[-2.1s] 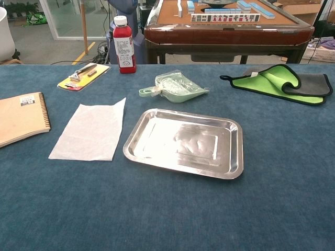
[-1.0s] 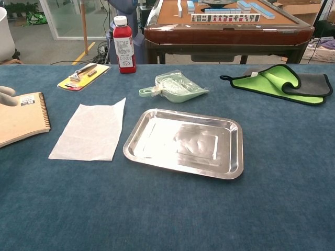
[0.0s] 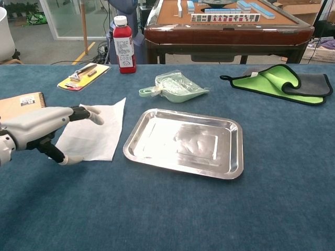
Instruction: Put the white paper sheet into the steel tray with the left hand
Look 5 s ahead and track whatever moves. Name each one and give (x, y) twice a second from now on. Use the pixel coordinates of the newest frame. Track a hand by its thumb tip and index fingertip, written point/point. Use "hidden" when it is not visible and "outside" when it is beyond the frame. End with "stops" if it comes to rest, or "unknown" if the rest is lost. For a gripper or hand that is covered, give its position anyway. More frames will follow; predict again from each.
white paper sheet: (92, 131) (92, 131) (92, 131) (92, 129) (90, 123) (90, 106) (91, 104) (110, 104) (173, 138) (181, 141) (180, 137)
left robot hand: (83, 158)/(103, 123) (100, 162)/(117, 128) (103, 163)/(119, 131) (102, 159)/(116, 129) (98, 151)/(109, 131) (94, 122)/(100, 116) (95, 109)/(98, 105) (117, 95)/(120, 92) (167, 125)/(172, 122) (152, 125)/(156, 126) (141, 123)/(146, 125)

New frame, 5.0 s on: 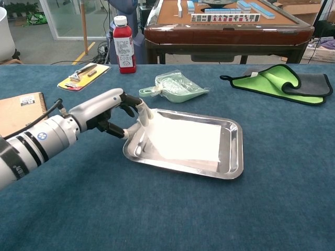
left robot hand: (141, 123)/(146, 125) (148, 127)/(153, 128) (150, 128)/(157, 124) (140, 129)/(149, 114) (131, 136)/(141, 111) (137, 142)/(146, 117) (148, 141)/(160, 111) (156, 126)/(161, 128) (155, 139)/(156, 148) (153, 148)/(152, 155) (156, 153)/(154, 159)

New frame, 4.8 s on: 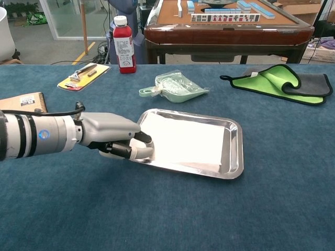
white paper sheet: (178, 140) (184, 143) (184, 143) (184, 143) (182, 142) stops
left robot hand: (153, 151)/(152, 158) (160, 156)/(158, 162) (165, 141)/(165, 145) (174, 135)/(178, 129) (172, 138)/(173, 136) (169, 141)/(168, 141) (169, 142)/(168, 142) (171, 137)/(170, 129) (134, 101)/(141, 82) (55, 91)/(69, 60) outside

